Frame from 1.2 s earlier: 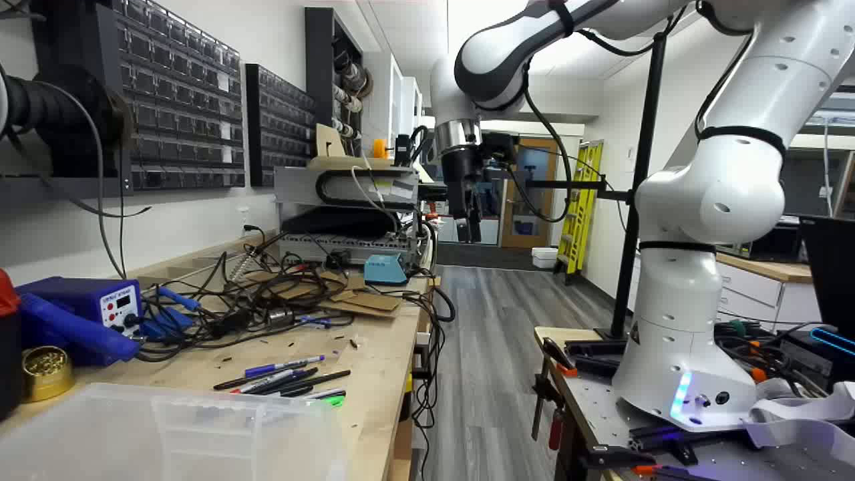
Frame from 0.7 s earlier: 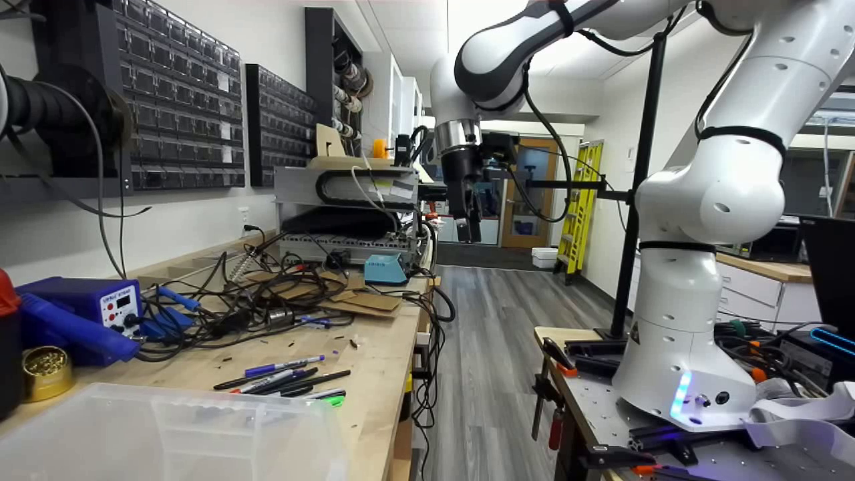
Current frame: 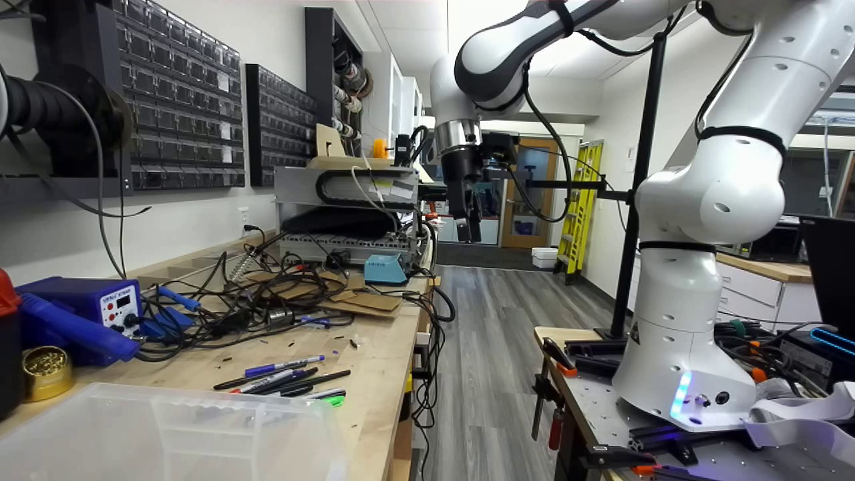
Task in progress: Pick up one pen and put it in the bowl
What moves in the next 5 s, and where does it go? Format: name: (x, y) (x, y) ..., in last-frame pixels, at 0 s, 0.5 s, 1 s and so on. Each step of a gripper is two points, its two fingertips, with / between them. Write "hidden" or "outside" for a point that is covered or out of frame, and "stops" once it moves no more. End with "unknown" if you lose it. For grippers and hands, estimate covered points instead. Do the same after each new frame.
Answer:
gripper: (476, 241)/(465, 241) (474, 242)/(464, 242) (442, 251)/(434, 254) (371, 284)/(367, 295) (321, 303)/(327, 315) (307, 316)/(325, 327) (316, 333)/(340, 344) (322, 350)/(347, 362) (321, 364)/(347, 380) (324, 378)/(351, 396) (323, 387)/(346, 403)

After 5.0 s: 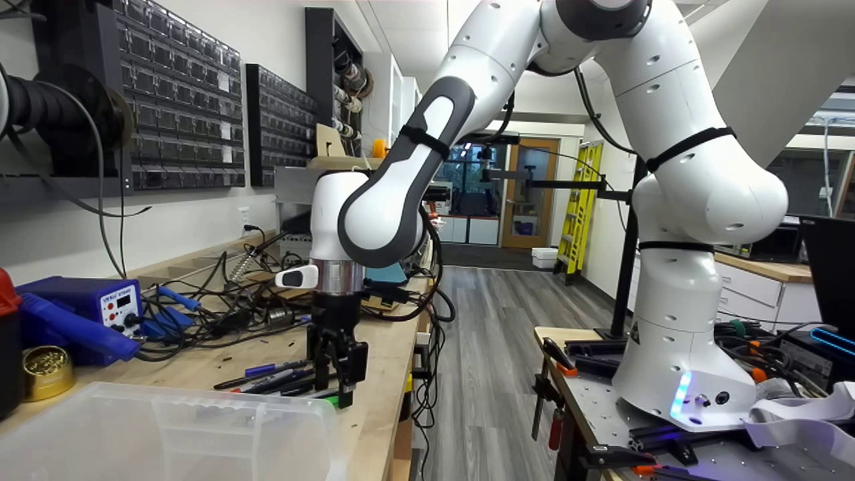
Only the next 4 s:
black pen with silver label: (302, 400) (299, 401) (297, 403) (286, 382) (276, 341) (267, 309) (250, 307) (218, 355) (194, 398)
gripper: (323, 387)/(346, 403) (324, 395)/(333, 402) (322, 392)/(325, 394) (315, 376)/(318, 378) (307, 334)/(309, 336) (306, 298)/(306, 300) (299, 293)/(297, 295) (271, 341)/(268, 345) (242, 404)/(236, 412)

